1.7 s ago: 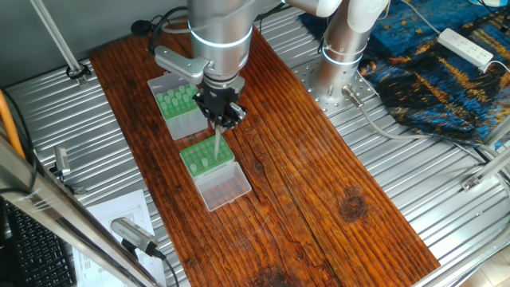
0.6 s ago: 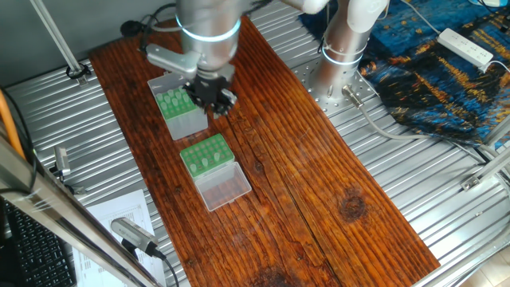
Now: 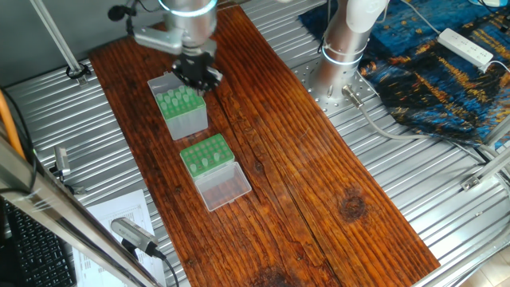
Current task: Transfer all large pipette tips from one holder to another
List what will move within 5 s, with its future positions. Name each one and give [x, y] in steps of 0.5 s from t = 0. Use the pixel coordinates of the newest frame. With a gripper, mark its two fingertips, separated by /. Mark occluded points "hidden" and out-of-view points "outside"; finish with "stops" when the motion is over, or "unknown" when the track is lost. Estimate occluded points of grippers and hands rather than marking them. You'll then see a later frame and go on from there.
gripper: [197, 90]/[197, 90] [203, 86]/[200, 85] [206, 79]/[200, 76] [205, 79]/[199, 76] [205, 79]/[199, 77] [202, 77]/[198, 73] [193, 72]/[189, 68] [194, 76]/[190, 72] [195, 79]/[190, 75] [194, 82]/[190, 79] [194, 83]/[190, 80]

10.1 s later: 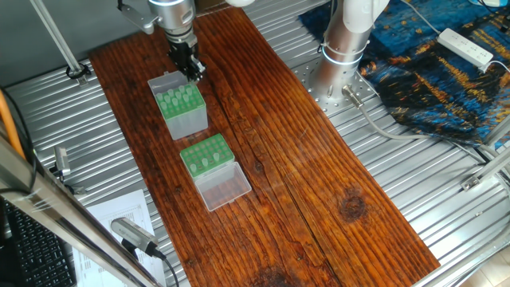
clear pipette tip: [195, 95] [194, 91] [191, 85] [190, 81] [189, 76] [187, 72] [186, 68] [186, 65] [185, 74] [191, 94] [197, 107]
gripper: [193, 83]/[191, 82] [191, 79]/[189, 77] [188, 74]/[186, 73] [187, 69]/[184, 67] [185, 64]/[183, 63] [184, 58]/[182, 57] [182, 54]/[180, 53] [182, 51]/[179, 50] [180, 61]/[177, 60] [187, 82]/[185, 81] [193, 93]/[190, 91]

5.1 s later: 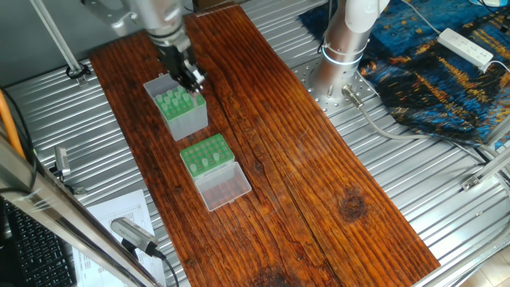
clear pipette tip: [198, 109] [200, 112] [200, 112] [202, 112] [211, 116] [219, 124] [222, 128] [222, 133] [223, 137] stops
gripper: [195, 96]/[193, 94] [194, 97]/[191, 95] [195, 96]/[192, 94] [198, 93]/[195, 91] [208, 101]/[205, 99] [217, 106]/[214, 104] [221, 116]/[218, 114] [221, 121]/[218, 120] stops

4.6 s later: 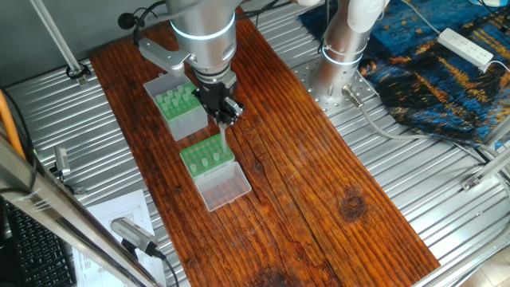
clear pipette tip: [224, 139] [225, 139] [226, 139] [227, 145] [228, 152] stops
gripper: [223, 124]/[220, 123] [224, 124]/[221, 122] [226, 125]/[223, 123] [226, 127]/[223, 125] [227, 128]/[221, 124] [225, 122]/[218, 119] [220, 118]/[214, 114] [220, 118]/[214, 114] [220, 118]/[214, 114] [217, 116]/[211, 112] [196, 101]/[190, 98]

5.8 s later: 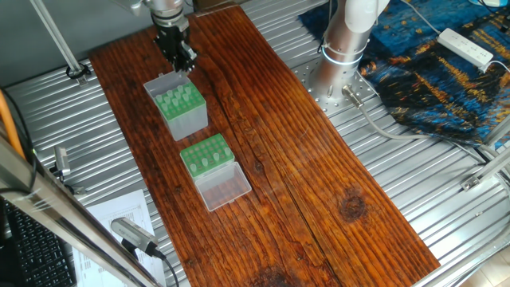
gripper: [184, 75]/[178, 71] [184, 81]/[179, 78] [188, 88]/[183, 85] [190, 88]/[185, 85] [190, 86]/[186, 82] [190, 90]/[186, 86] [191, 91]/[187, 87] stops

